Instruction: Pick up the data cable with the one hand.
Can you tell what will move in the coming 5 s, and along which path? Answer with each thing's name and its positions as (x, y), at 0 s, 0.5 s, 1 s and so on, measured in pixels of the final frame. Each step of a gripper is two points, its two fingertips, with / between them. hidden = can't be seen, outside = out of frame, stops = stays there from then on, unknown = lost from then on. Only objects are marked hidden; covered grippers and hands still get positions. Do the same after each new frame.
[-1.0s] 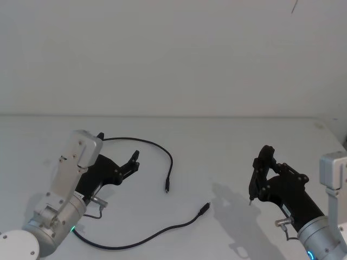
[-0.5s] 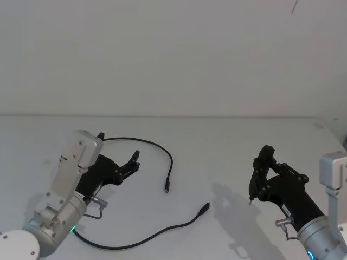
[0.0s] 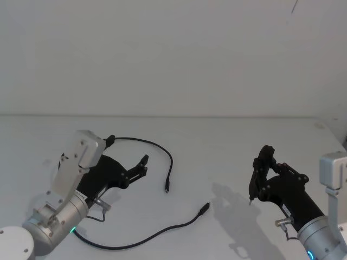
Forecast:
black data cable: (127, 192) (127, 192) (127, 192) (127, 192) (126, 190) (125, 187) (123, 183) (120, 179) (120, 175) stops
black screwdriver: (260, 172) (260, 172) (260, 172) (260, 172) (260, 171) (260, 170) (260, 171) (260, 172) (259, 171) (248, 153) (241, 146)
robot's left gripper: (114, 134)/(147, 154) (130, 152)/(159, 177) (136, 189)/(158, 218) (144, 207)/(163, 238) (158, 217)/(172, 242) (162, 219)/(169, 229) (155, 215)/(156, 217) (153, 203)/(154, 205) (158, 191)/(158, 192) (159, 186)/(160, 188) (159, 184)/(160, 186)
robot's right gripper: (257, 162)/(267, 159) (257, 162)/(267, 159) (257, 162)/(267, 159) (257, 162)/(267, 159) (257, 162)/(267, 159) (257, 162)/(267, 159) (257, 162)/(267, 159) (257, 162)/(267, 159) (256, 160)/(267, 157) (247, 141)/(258, 139) (240, 134)/(251, 132)

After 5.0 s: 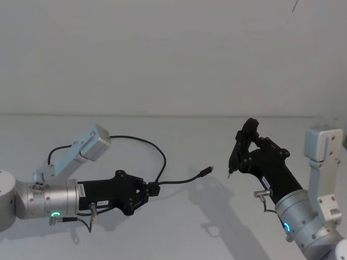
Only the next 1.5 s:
black screwdriver: (241, 146) (236, 142) (231, 139) (226, 136)
robot's right gripper: (240, 134)/(251, 132) (237, 129)/(247, 127) (231, 123)/(241, 122) (225, 123)/(235, 123)

